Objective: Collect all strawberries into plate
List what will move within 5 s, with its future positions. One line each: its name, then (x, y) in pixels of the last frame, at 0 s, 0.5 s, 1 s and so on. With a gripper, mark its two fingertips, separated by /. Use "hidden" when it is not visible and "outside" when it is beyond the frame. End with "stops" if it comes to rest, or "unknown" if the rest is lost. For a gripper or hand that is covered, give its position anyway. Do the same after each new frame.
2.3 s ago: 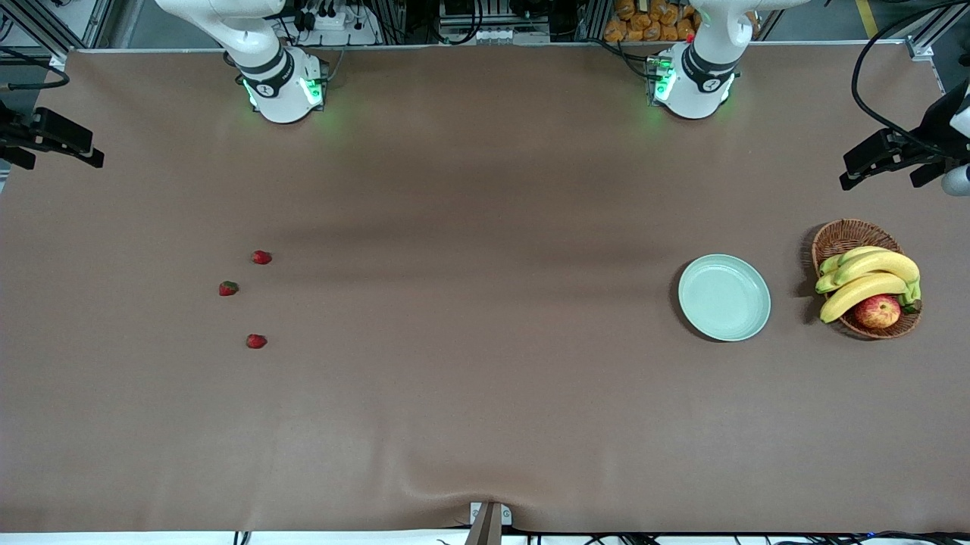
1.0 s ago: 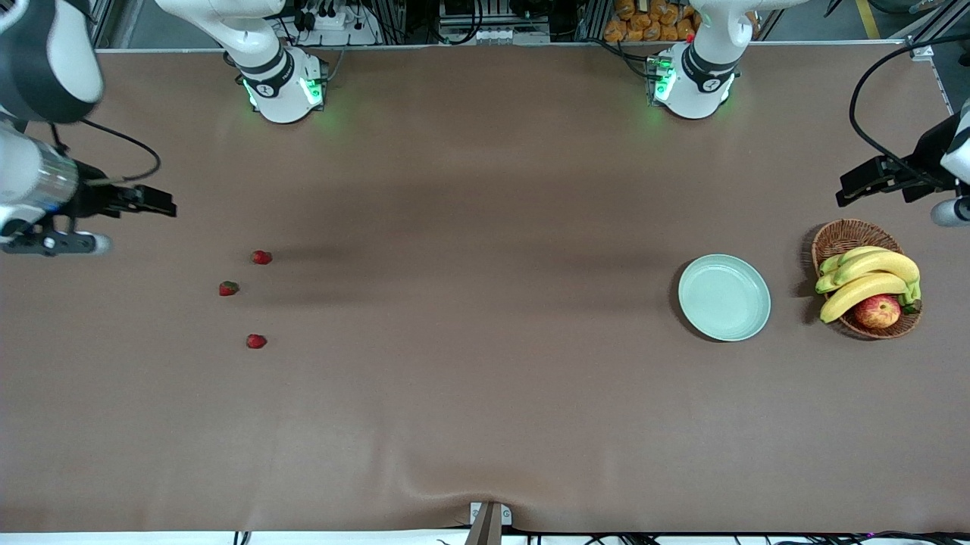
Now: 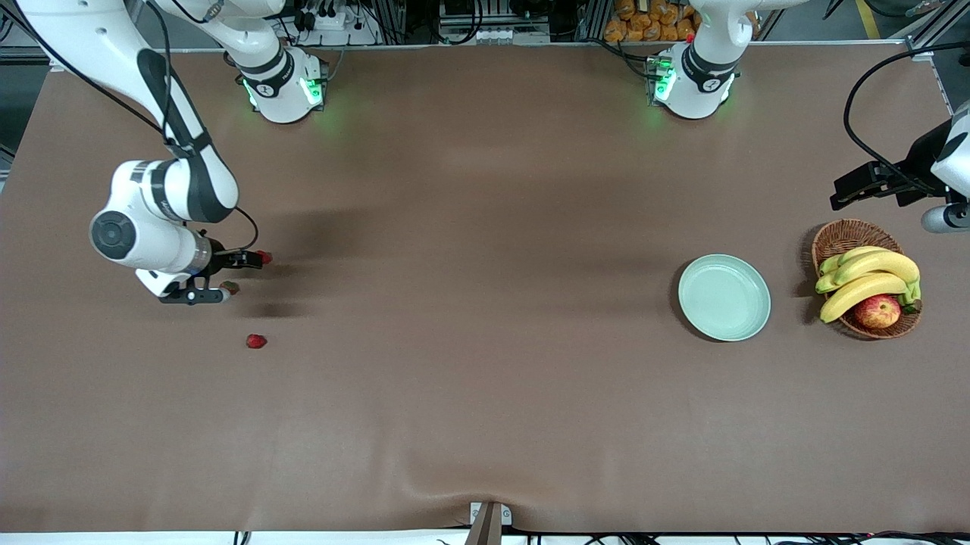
red strawberry: (261, 257) hidden hidden hidden hidden hidden hidden hidden (236, 280) hidden (509, 283)
robot's right gripper: (219, 265)/(258, 264) (233, 264)/(270, 263) (241, 263)/(277, 261) (242, 259)/(278, 258) (247, 259)/(275, 258) (253, 259)/(268, 258) (250, 263)/(266, 261) (236, 276)/(254, 274) (254, 287)/(275, 281) (382, 288)/(401, 277) (480, 299)/(494, 287)

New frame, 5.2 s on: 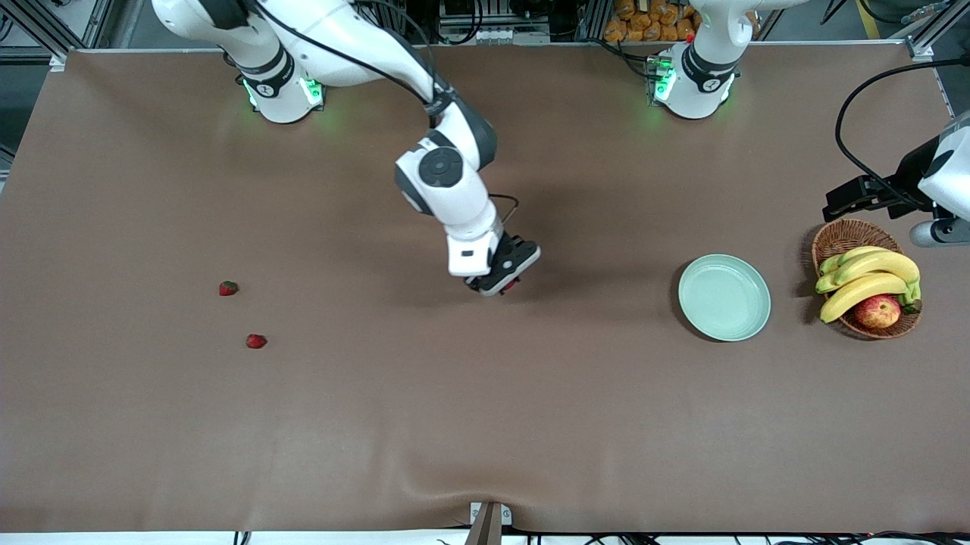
red strawberry: (509, 283) (519, 278) (529, 272) hidden hidden hidden hidden (521, 265) hidden hidden hidden
robot's left gripper: (828, 217)/(887, 213) (825, 220)/(884, 216) (819, 221)/(878, 218) (802, 231)/(860, 229) (737, 253)/(790, 258) (654, 282)/(700, 284) (566, 281)/(604, 262) (553, 281)/(571, 244) (534, 276)/(540, 238) (527, 285)/(526, 248) (522, 281)/(520, 245)
robot's right gripper: (501, 292)/(515, 281) (527, 276)/(540, 266) (523, 275)/(537, 266) (509, 279)/(535, 265) (489, 290)/(526, 272) (413, 310)/(455, 293) (323, 326)/(368, 315) (224, 353)/(267, 334) (211, 364)/(248, 337) (216, 366)/(249, 335) (231, 361)/(258, 327)

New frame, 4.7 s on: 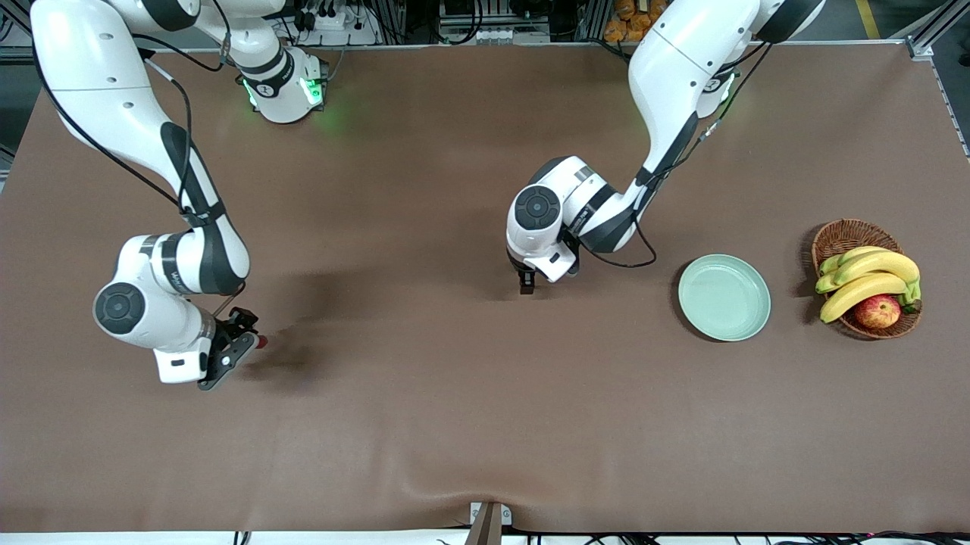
red strawberry: (256, 341) hidden hidden hidden hidden hidden hidden hidden (309, 345) hidden (486, 310)
robot's left gripper: (524, 284)/(523, 247) (523, 278)/(521, 249) (531, 278)/(532, 265) (615, 297)/(618, 283) (675, 300)/(680, 287) (707, 300)/(714, 288) (708, 308)/(724, 282) (713, 315)/(736, 279) (682, 310)/(709, 274) (659, 312)/(686, 275) (643, 314)/(669, 278)
robot's right gripper: (223, 364)/(253, 332) (232, 363)/(257, 328) (238, 364)/(259, 329) (238, 365)/(260, 329) (244, 359)/(258, 336) (246, 355)/(256, 339) (248, 354)/(255, 342) (254, 358)/(262, 346) (319, 351)/(326, 338) (415, 328)/(424, 316) (481, 315)/(491, 306)

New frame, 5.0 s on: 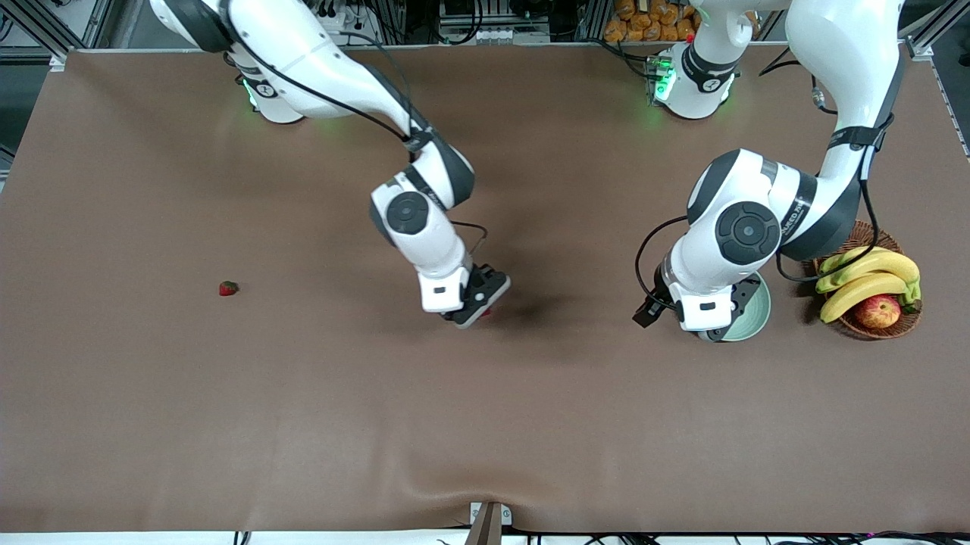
red strawberry: (483, 310) (511, 304) (538, 298) (538, 298) (538, 298) hidden hidden hidden hidden hidden hidden
robot's left gripper: (643, 314)/(670, 278) (634, 312)/(662, 277) (630, 311)/(657, 276) (605, 317)/(630, 282) (551, 326)/(566, 288) (533, 318)/(545, 279) (536, 317)/(548, 280) (535, 312)/(545, 280) (536, 306)/(541, 294) (583, 318)/(590, 306) (671, 315)/(681, 304)
robot's right gripper: (476, 316)/(486, 306) (522, 303)/(533, 294) (526, 305)/(548, 290) (490, 332)/(527, 312) (417, 340)/(458, 323) (299, 347)/(342, 330) (212, 329)/(251, 313) (199, 304)/(235, 292) (211, 291)/(247, 287) (215, 283)/(249, 287) (212, 281)/(245, 285)

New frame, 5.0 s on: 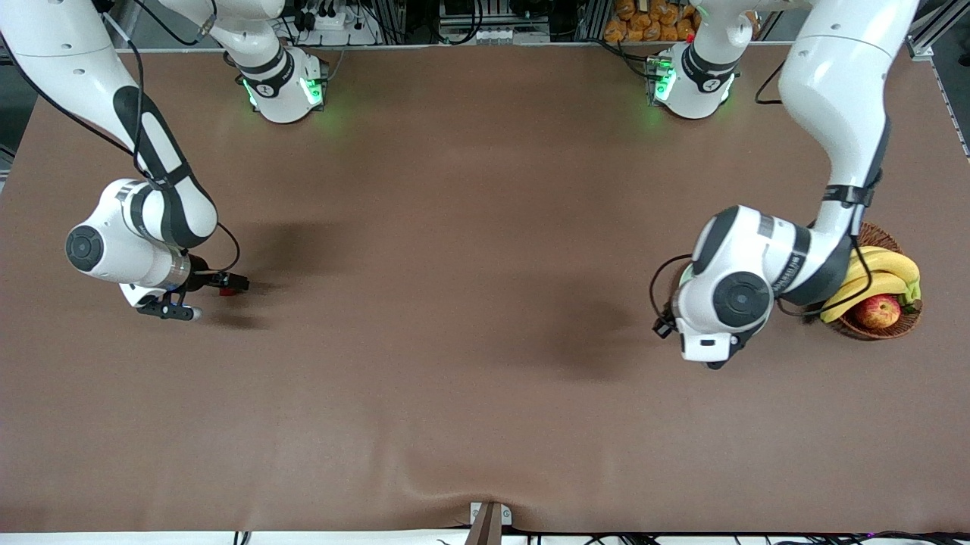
red strawberry: (227, 288) (227, 288) (227, 288) (222, 293) (251, 309) (382, 299) hidden hidden hidden (493, 279) (493, 279)
robot's left gripper: (665, 315)/(675, 305) (714, 304)/(725, 295) (704, 308)/(730, 290) (689, 313)/(726, 288) (671, 314)/(709, 287) (649, 311)/(684, 283) (635, 314)/(669, 285) (634, 316)/(668, 287) (610, 320)/(641, 289) (567, 316)/(595, 285) (525, 317)/(550, 286)
robot's right gripper: (212, 281)/(246, 285) (214, 281)/(242, 285) (219, 283)/(236, 285) (221, 287)/(233, 288) (243, 304)/(256, 303) (381, 294)/(394, 290) (469, 279)/(482, 276) (482, 278)/(505, 274) (450, 292)/(490, 288) (342, 297)/(385, 293) (205, 268)/(255, 263)

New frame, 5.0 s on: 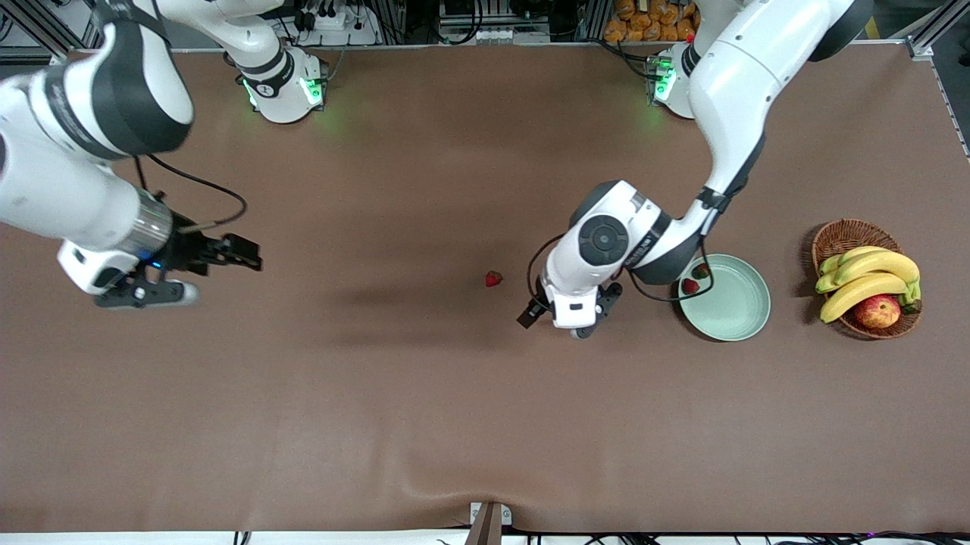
red strawberry: (493, 279) (493, 279) hidden hidden hidden hidden hidden hidden hidden (716, 286) (720, 288)
robot's left gripper: (529, 318)/(554, 287) (485, 298)/(511, 270) (482, 292)/(507, 265) (483, 287)/(507, 261) (487, 284)/(500, 269) (502, 308)/(512, 295) (598, 320)/(610, 307) (696, 305)/(710, 295) (743, 298)/(761, 290) (738, 303)/(779, 289) (797, 250)/(852, 230)
robot's right gripper: (215, 272)/(264, 267) (99, 235)/(155, 230) (87, 210)/(143, 207) (65, 202)/(124, 200) (46, 201)/(106, 198) stops

